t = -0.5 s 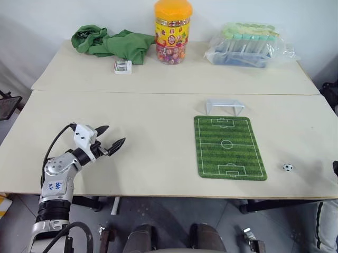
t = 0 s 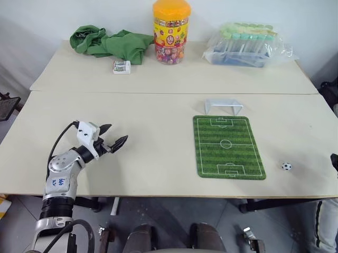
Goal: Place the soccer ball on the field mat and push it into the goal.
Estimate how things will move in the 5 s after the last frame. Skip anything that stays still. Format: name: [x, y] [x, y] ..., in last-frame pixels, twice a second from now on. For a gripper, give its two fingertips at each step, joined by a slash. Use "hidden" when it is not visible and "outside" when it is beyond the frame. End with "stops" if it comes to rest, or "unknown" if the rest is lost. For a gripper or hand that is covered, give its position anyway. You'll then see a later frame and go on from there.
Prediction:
small black and white soccer ball: [286, 167] [286, 167] [287, 167] [278, 163] [241, 163] [234, 169] [232, 170] [232, 173] [231, 170] stops
left gripper: [112, 124]/[128, 135] [125, 129]/[138, 144] [138, 134]/[147, 152] [144, 139]/[149, 160] [144, 146]/[148, 168] [143, 149]/[148, 172] [143, 146]/[149, 169] [145, 144]/[151, 168] [147, 142]/[153, 166] [146, 145]/[151, 169] [143, 146]/[147, 171]
right gripper: [333, 153]/[331, 157] [312, 157]/[308, 160] [292, 160]/[284, 164] [274, 158]/[268, 163] [235, 159]/[234, 167] [228, 164]/[228, 173] [224, 164]/[226, 174] [222, 161]/[225, 180] [223, 156]/[225, 175] [227, 155]/[228, 169] [225, 176]/[226, 180]

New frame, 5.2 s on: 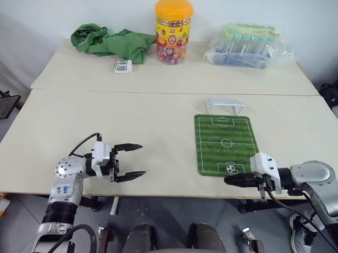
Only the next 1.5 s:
small black and white soccer ball: [230, 169] [225, 146] [219, 123] [214, 104]
left gripper: [143, 147]/[146, 171] [139, 137]/[144, 161] [135, 127]/[142, 151] [129, 118]/[138, 141]
right gripper: [224, 179]/[224, 181] [248, 163]/[244, 171] [272, 147]/[264, 161] [294, 136]/[283, 154]

